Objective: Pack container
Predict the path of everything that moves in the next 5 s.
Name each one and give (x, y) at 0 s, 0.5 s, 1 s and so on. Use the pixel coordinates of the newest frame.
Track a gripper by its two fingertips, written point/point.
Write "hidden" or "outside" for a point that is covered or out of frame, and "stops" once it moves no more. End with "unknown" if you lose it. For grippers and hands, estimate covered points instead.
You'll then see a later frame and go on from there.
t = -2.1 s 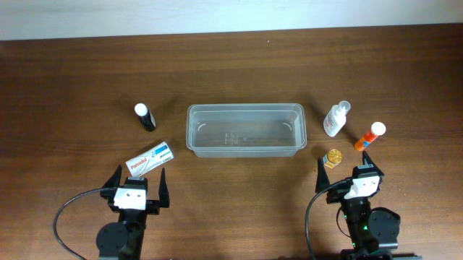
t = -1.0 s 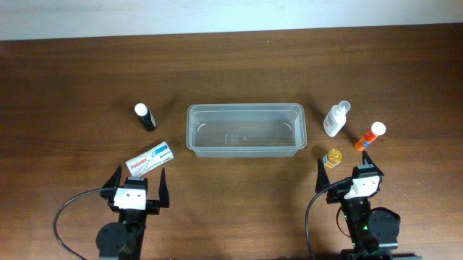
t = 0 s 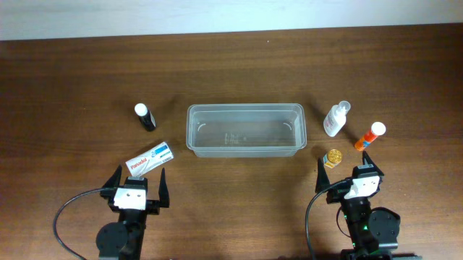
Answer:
robot's left gripper: (122, 166)/(162, 168) (128, 158)/(169, 165) (134, 153)/(178, 171) (120, 128)/(163, 140) (125, 128)/(162, 140) (138, 139)/(168, 153) (136, 142)/(164, 156) (142, 151)/(164, 169) (142, 153)/(164, 173) (140, 154)/(156, 168) (142, 155)/(155, 166)

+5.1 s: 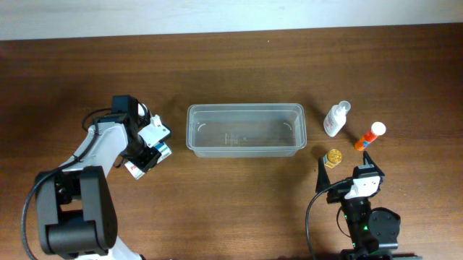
white Panadol box: (148, 160) (149, 161) (150, 161) (152, 137) (164, 103) (191, 98) (216, 102) (220, 115) (218, 126) (216, 136) (217, 139)
robot's left gripper: (142, 155)/(155, 166) (144, 157)/(153, 165) (148, 158)/(155, 165) (150, 133)/(157, 140) (157, 94)/(165, 102) (193, 87)/(199, 97) (214, 94)/(219, 105) (218, 108)/(221, 119) (215, 116)/(219, 128) (214, 130)/(216, 141) (217, 132)/(218, 143)

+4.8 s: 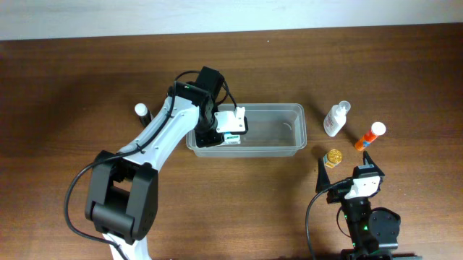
robot's left gripper: (217, 132)/(218, 143) (217, 130)/(219, 143) (218, 132)/(219, 141) (220, 137)/(220, 137) (221, 136)/(221, 136) (221, 140)/(221, 140) (219, 141)/(219, 141) (224, 126)/(224, 126) (161, 89)/(176, 88) (132, 92)/(154, 90) (129, 109)/(152, 105)

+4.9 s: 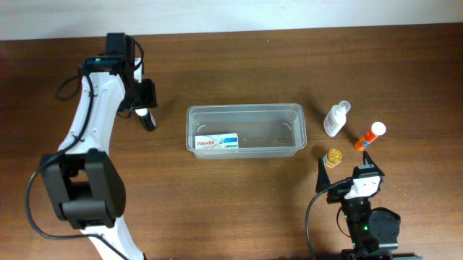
dark bottle with white cap: (145, 117) (145, 117) (145, 117) (145, 115) (157, 106) (191, 91) (248, 108) (260, 123) (259, 120) (265, 121) (264, 125)
robot's left gripper: (132, 106)/(152, 103) (128, 112)/(160, 106) (138, 118)/(157, 114) (142, 117)/(152, 115) (138, 104)/(150, 102) (181, 82)/(194, 81) (248, 103)/(261, 104) (255, 119)/(267, 120) (253, 116)/(265, 115) (260, 117)/(272, 116) (259, 123)/(270, 122)

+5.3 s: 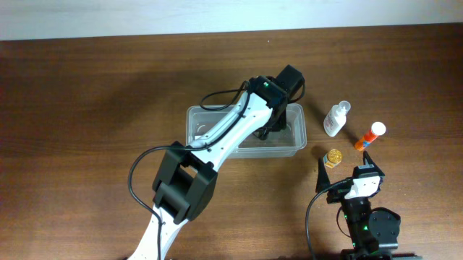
robot's left gripper: (259, 124)/(270, 124) (258, 125)/(270, 125) (255, 125)/(273, 125) (246, 92)/(270, 91) (142, 79)/(178, 68) (76, 89)/(110, 70) (87, 82)/(125, 73) (78, 100)/(121, 89) (75, 151)/(121, 139) (95, 159)/(136, 153) (95, 160)/(136, 154)

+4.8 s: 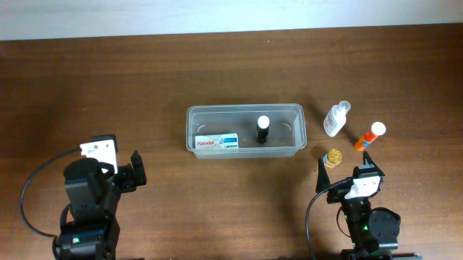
robot's right gripper: (322, 159)/(360, 154) (322, 159)/(359, 154) (322, 159)/(360, 154) (316, 158)/(352, 145) (345, 152)/(390, 144) (348, 117)/(394, 118) (338, 98)/(380, 96) (326, 99)/(358, 96) (332, 101)/(356, 99) (334, 103)/(356, 102) (328, 110)/(348, 108)

